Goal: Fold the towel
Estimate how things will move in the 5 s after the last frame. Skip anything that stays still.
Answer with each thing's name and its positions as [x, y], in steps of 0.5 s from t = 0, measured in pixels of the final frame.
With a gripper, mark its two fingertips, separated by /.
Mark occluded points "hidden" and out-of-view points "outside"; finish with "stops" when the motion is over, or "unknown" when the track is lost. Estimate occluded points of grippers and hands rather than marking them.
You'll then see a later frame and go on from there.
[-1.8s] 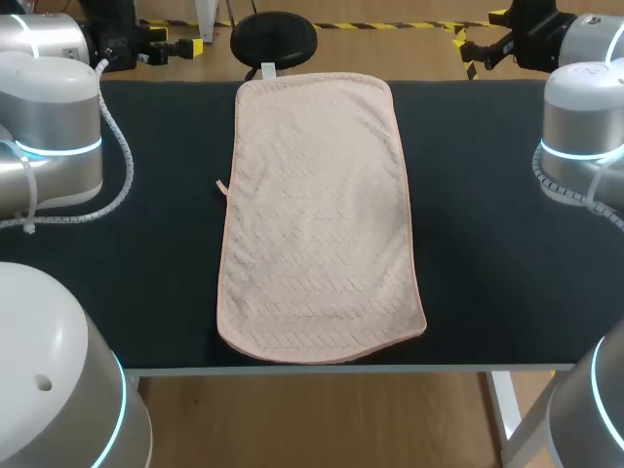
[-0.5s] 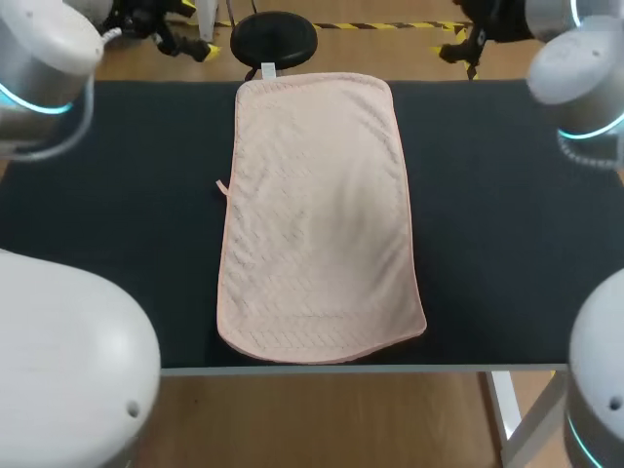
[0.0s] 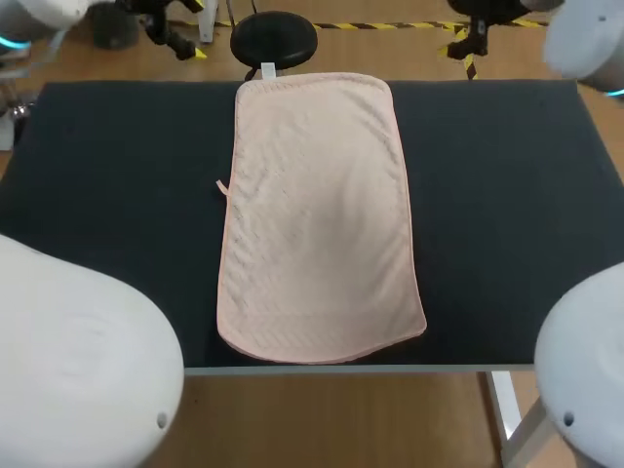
robot's left gripper: [203, 13]/[205, 56] [225, 43]/[219, 82] [235, 78]/[233, 115] [241, 105]/[243, 141] [245, 127]/[245, 161] [248, 135]/[249, 168] [249, 144]/[250, 175] [252, 148]/[253, 179] [252, 161]/[252, 190] stops
robot's right gripper: [438, 54]/[441, 6] [417, 87]/[417, 44] [412, 115]/[412, 75] [403, 142]/[403, 105] [401, 166]/[403, 131] [399, 173]/[401, 138] [397, 179]/[399, 144] [398, 183]/[399, 149] [399, 194]/[398, 161] stops

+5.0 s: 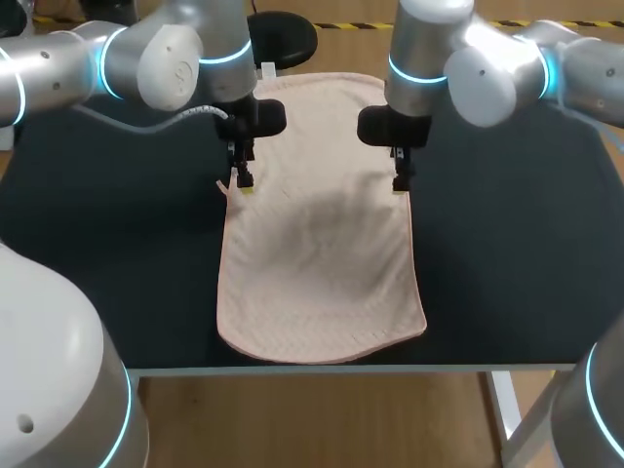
pink towel: [319, 220] [319, 220] [319, 220] [319, 220] [319, 220] [319, 220] [319, 220] [320, 211] [321, 198] [322, 149] [323, 94]
robot's left gripper: [253, 164]/[252, 193] [254, 165]/[253, 194] [258, 171]/[256, 199] [257, 174]/[257, 202] [259, 180]/[259, 208] [260, 189]/[260, 198] [260, 192]/[260, 193] [255, 174]/[255, 174] [249, 130]/[249, 131] [250, 46]/[250, 46] outside
robot's right gripper: [396, 196]/[394, 163] [396, 196]/[395, 163] [393, 205]/[392, 172] [393, 208]/[392, 176] [394, 209]/[392, 178] [393, 205]/[392, 184] [394, 195]/[394, 194] [397, 178]/[397, 177] [407, 135]/[407, 134] [414, 61]/[414, 61] [417, 1]/[417, 1]

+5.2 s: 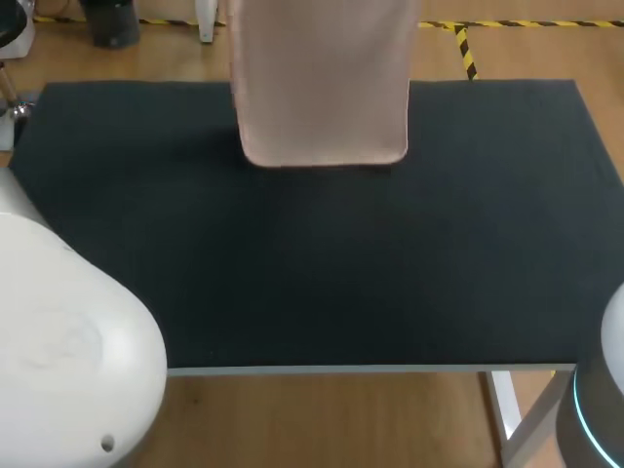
pink towel: [324, 78] [314, 51] [315, 58] [316, 61] [316, 71] [316, 91] [316, 113] [316, 143] [315, 166] stops
robot's left gripper: outside outside outside outside [245, 25]/[245, 25] [240, 51]/[240, 51] [237, 78]/[237, 79] [241, 118]/[241, 119] [251, 135]/[251, 135] [251, 123]/[251, 123] [259, 122]/[259, 122]
robot's right gripper: outside outside outside outside [414, 23]/[414, 22] [414, 60]/[414, 59] [414, 87]/[414, 86] [411, 126]/[410, 125] [400, 147]/[400, 147] [400, 133]/[400, 133] [394, 131]/[394, 130]

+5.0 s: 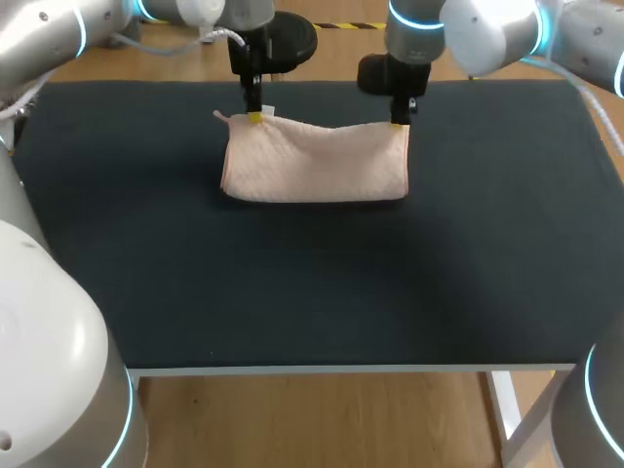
robot's left gripper: [259, 122]/[259, 122] [256, 130]/[256, 130] [258, 130]/[258, 133] [252, 114]/[249, 130] [231, 115]/[217, 132] [209, 130]/[195, 152] [180, 137]/[174, 166] [178, 127]/[182, 163] stops
robot's right gripper: [394, 131]/[394, 130] [389, 138]/[389, 138] [388, 141]/[388, 133] [390, 139]/[394, 110] [401, 149]/[407, 117] [394, 147]/[400, 114] [389, 145]/[394, 111] [391, 149]/[395, 115] [391, 148]/[395, 115] [391, 142]/[399, 110] [418, 151]/[434, 130]

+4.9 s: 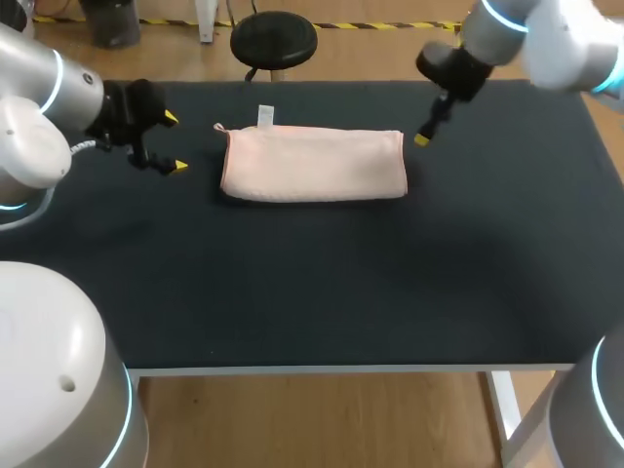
robot's right gripper: [417, 144]/[432, 121] [409, 153]/[426, 141] [411, 132]/[424, 132] [405, 125]/[426, 131] [397, 134]/[417, 146] [396, 144]/[414, 158] [390, 153]/[408, 169] [385, 155]/[402, 170] [377, 154]/[394, 170] [368, 156]/[384, 171] [372, 162]/[384, 169]

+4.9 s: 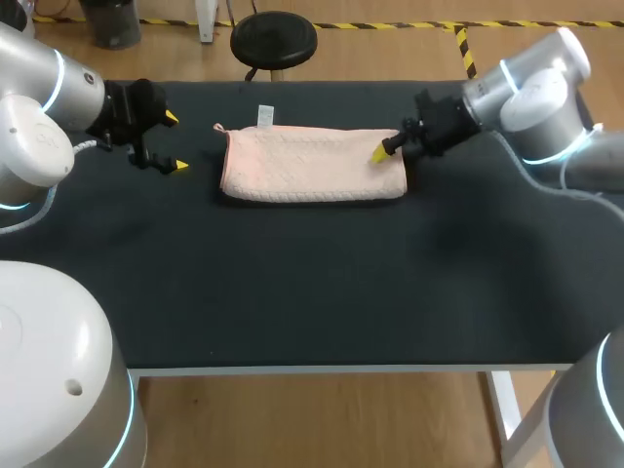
pink towel: [314, 164] [314, 162] [314, 161] [314, 162] [314, 164] [314, 164] [314, 164] [314, 164] [313, 164] [308, 160] [295, 156]
robot's right gripper: [371, 161]/[384, 170] [376, 159]/[377, 159] [361, 140]/[362, 141] [370, 150]/[387, 154] [376, 159]/[407, 170] [374, 164]/[403, 176] [368, 162]/[396, 175] [359, 161]/[385, 174] [364, 168]/[380, 175] [352, 152]/[355, 152] [326, 141]/[329, 140]

